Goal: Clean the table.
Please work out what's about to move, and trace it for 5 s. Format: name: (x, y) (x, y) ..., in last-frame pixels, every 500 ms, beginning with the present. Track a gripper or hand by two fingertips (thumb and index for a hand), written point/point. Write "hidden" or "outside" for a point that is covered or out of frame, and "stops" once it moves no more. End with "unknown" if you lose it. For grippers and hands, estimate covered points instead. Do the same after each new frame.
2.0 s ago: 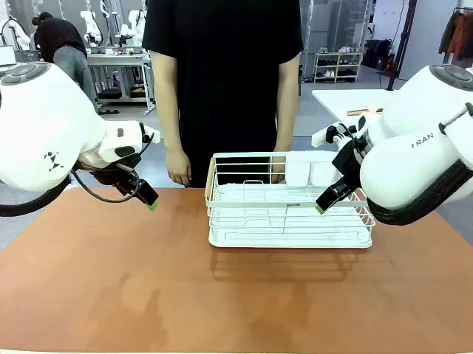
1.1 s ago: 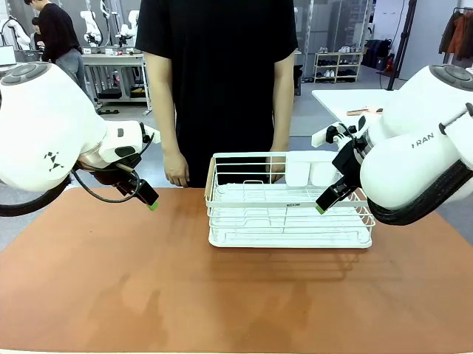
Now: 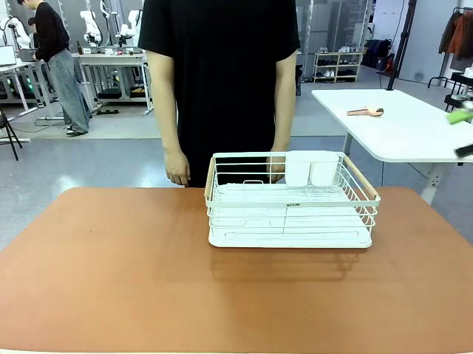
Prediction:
pink-handled lint roller: (367, 111) (367, 111) (367, 111) (367, 111) (367, 111) (367, 111) (367, 111) (373, 101) (332, 99) (258, 106) (206, 111)
hand on the left: (188, 178)/(186, 184) (193, 177)/(189, 184) (194, 177)/(191, 184) (195, 185)/(191, 190) (225, 181)/(219, 187) (274, 171)/(268, 177) (287, 165)/(281, 171) (271, 164)/(265, 171) (245, 144)/(241, 151) (216, 109)/(213, 116) (190, 92)/(187, 100)
hand on the right: (267, 176)/(271, 183) (272, 176)/(275, 183) (272, 176)/(275, 183) (273, 158)/(278, 164) (293, 148)/(299, 154) (338, 116)/(346, 118) (356, 108)/(366, 108) (362, 106)/(370, 108) (328, 103)/(332, 107) (265, 103)/(265, 111) (235, 110)/(234, 120)
robot's right gripper: (467, 153)/(462, 119) outside outside outside stops

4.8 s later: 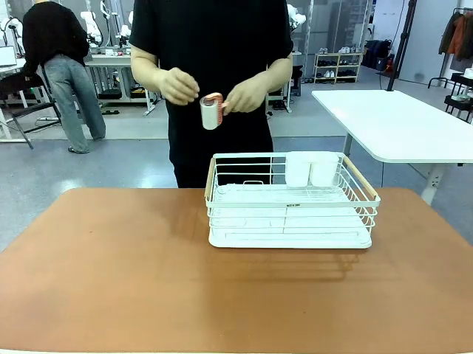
pink-handled lint roller: (214, 110) (192, 113) (171, 116) (151, 119) (135, 125) (119, 131) (108, 133) (103, 133) stops
hand on the left: (198, 88)/(196, 96) (177, 98)/(173, 106) (155, 108)/(150, 116) (138, 115)/(129, 123) (126, 118)/(113, 126) (114, 122)/(96, 129) (104, 123)/(84, 131) stops
hand on the right: (227, 103)/(225, 113) (248, 121)/(248, 130) (270, 139)/(272, 146) (284, 153)/(287, 160) (287, 161)/(290, 169) (290, 169)/(293, 177) (285, 174)/(288, 182) (279, 176)/(282, 183) stops
robot's left gripper: outside outside outside outside outside outside (13, 101)/outside (60, 96)/(49, 137) (79, 109)/(67, 147) (82, 109)/(72, 145) (86, 116)/(81, 137)

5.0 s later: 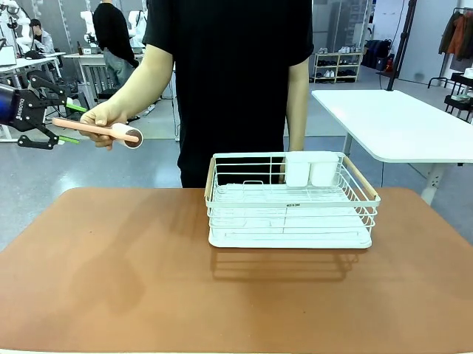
white wire dish rack: (291, 201) (291, 201) (291, 201) (291, 201) (291, 201) (291, 201) (291, 201) (284, 176) (275, 146) (248, 134) (218, 127)
pink-handled lint roller: (104, 132) (103, 131) (100, 131) (99, 131) (99, 131) (99, 131) (99, 131) (99, 131) (99, 131) (100, 139) (102, 150)
hand on the left: (101, 123)/(81, 131) (99, 123)/(82, 130) (96, 123)/(80, 129) (92, 132)/(83, 146) (165, 169)/(161, 176) (179, 182)/(176, 186) (211, 181)/(200, 199) (212, 151)/(206, 173) (202, 115)/(205, 136) (184, 104)/(188, 124) (164, 100)/(166, 119)
hand on the right: (281, 176)/(284, 183) (281, 176)/(284, 183) (281, 176)/(284, 183) (281, 176)/(284, 183) (283, 175)/(287, 182) (335, 169)/(342, 178) (346, 175)/(357, 189) (341, 150)/(348, 168) (335, 117)/(336, 137) (306, 109)/(306, 130) (272, 107)/(271, 127)
robot's left gripper: (86, 116)/(81, 137) (85, 125)/(84, 128) (82, 122)/(80, 130) (82, 122)/(80, 130) (82, 122)/(81, 130) (82, 122)/(81, 130) (82, 122)/(81, 130) (82, 122)/(81, 130) (82, 122)/(81, 130) (82, 122)/(81, 130) (82, 133)/(78, 140)

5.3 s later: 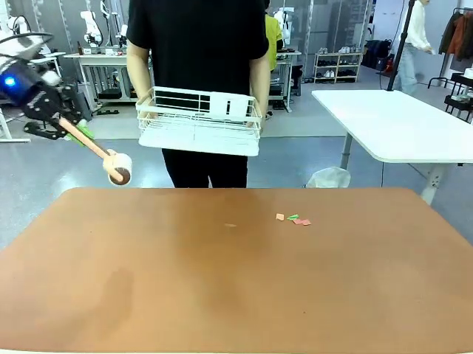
white wire dish rack: (200, 122) (205, 115) (219, 114) (224, 114) (226, 115) (227, 116) (228, 116) (228, 117) (228, 118) (230, 119) (233, 119)
pink-handled lint roller: (103, 156) (158, 166) (170, 168) (182, 173) (198, 178) (214, 185) (230, 192) (246, 198) (259, 200) (283, 201) (312, 202)
green paper scrap: (293, 217) (293, 217) (293, 217) (293, 217) (293, 217) (293, 217) (293, 217) (293, 217) (293, 217) (302, 213) (319, 206)
red paper scrap: (298, 221) (298, 221) (298, 221) (298, 221) (298, 221) (298, 221) (298, 221) (298, 221) (298, 221) (306, 217) (319, 210)
hand on the left: (152, 97)/(154, 116) (152, 92)/(156, 110) (167, 92)/(172, 110) (173, 92)/(178, 111) (176, 93)/(180, 111) (178, 93)/(181, 112) (178, 94)/(181, 113) (178, 95)/(182, 113) (179, 96)/(182, 114) (181, 96)/(183, 114) (184, 96)/(186, 114)
hand on the right: (251, 106)/(250, 126) (256, 100)/(255, 119) (271, 96)/(268, 114) (275, 97)/(273, 114) (277, 98)/(274, 115) (277, 98)/(275, 115) (277, 99)/(275, 116) (276, 99)/(276, 116) (276, 99)/(275, 117) (278, 100)/(277, 117) (281, 100)/(279, 119)
robot's left gripper: (95, 140)/(89, 145) (160, 151)/(154, 154) (164, 152)/(158, 155) (164, 152)/(158, 155) (178, 157)/(172, 160) (215, 168)/(209, 170) (233, 178)/(228, 181) (242, 184)/(236, 187) (250, 185)/(244, 188) (280, 187)/(275, 190) (304, 188)/(299, 192)

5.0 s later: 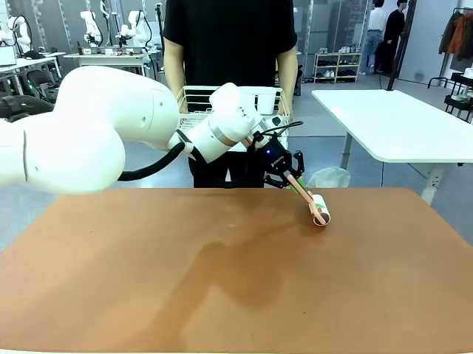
white wire dish rack: (233, 119) (236, 120) (236, 121) (235, 121) (234, 121) (235, 122) (239, 121) (244, 125) (240, 151) (236, 178) (235, 196)
pink-handled lint roller: (312, 202) (312, 185) (278, 144) (181, 147) (117, 158) stops
green paper scrap: (319, 206) (317, 191) hidden (184, 159) (119, 167) stops
red paper scrap: (319, 210) hidden hidden hidden (114, 171) stops
hand on the left: (184, 96)/(186, 114) (187, 97)/(186, 115) (187, 97)/(186, 115) (186, 98)/(185, 117) (184, 99)/(183, 119) (185, 98)/(184, 119) (191, 97)/(188, 117) (197, 101)/(193, 122) (183, 128)/(177, 148) (169, 154)/(161, 175) (163, 170)/(153, 188)
hand on the right: (281, 100)/(279, 119) (285, 101)/(285, 120) (286, 101)/(286, 121) (285, 102)/(285, 121) (283, 102)/(283, 122) (284, 102)/(284, 122) (290, 103)/(290, 122) (298, 107)/(299, 128) (299, 130)/(304, 152) (299, 153)/(309, 176) (306, 170)/(317, 190)
robot's left gripper: (304, 188)/(299, 192) (304, 172)/(299, 176) (275, 128)/(268, 132) (174, 129)/(167, 131) (111, 138)/(104, 139) (113, 142)/(106, 143) stops

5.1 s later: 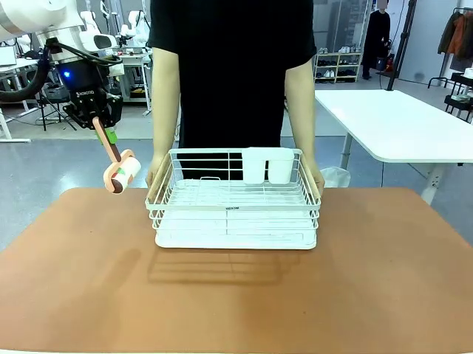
pink-handled lint roller: (117, 161) (117, 161) (117, 161) (117, 161) (112, 153) (108, 158) (112, 172) (114, 183) (115, 194) (116, 199) (115, 201)
red paper scrap: (115, 174) (115, 174) (115, 174) (115, 174) (115, 165) (119, 168) (126, 181) (128, 191) (130, 199) (131, 204) (131, 205)
red paper scrap: hidden hidden hidden hidden (112, 167) (117, 172) (124, 185) (126, 195) (128, 203) (129, 207) (129, 208)
hand on the left: (162, 173)/(152, 190) (174, 173)/(165, 184) (199, 170)/(195, 176) (211, 173)/(206, 180) (196, 173)/(192, 179) (184, 174)/(180, 181) (180, 175)/(176, 181) (181, 175)/(176, 182) stops
hand on the right: (307, 173)/(319, 192) (307, 173)/(314, 187) (305, 171)/(307, 178) (298, 170)/(300, 178) (288, 171)/(290, 179) (269, 170)/(271, 178) (262, 170)/(264, 178) (263, 170)/(265, 178) stops
robot's left gripper: (113, 142)/(106, 142) (113, 142)/(106, 142) (113, 142)/(106, 142) (113, 142)/(106, 143) (110, 133)/(102, 135) (103, 141)/(98, 145) (107, 153)/(104, 157) (107, 175)/(104, 180) (110, 184)/(108, 188) (111, 174)/(103, 194) (108, 176)/(100, 195)

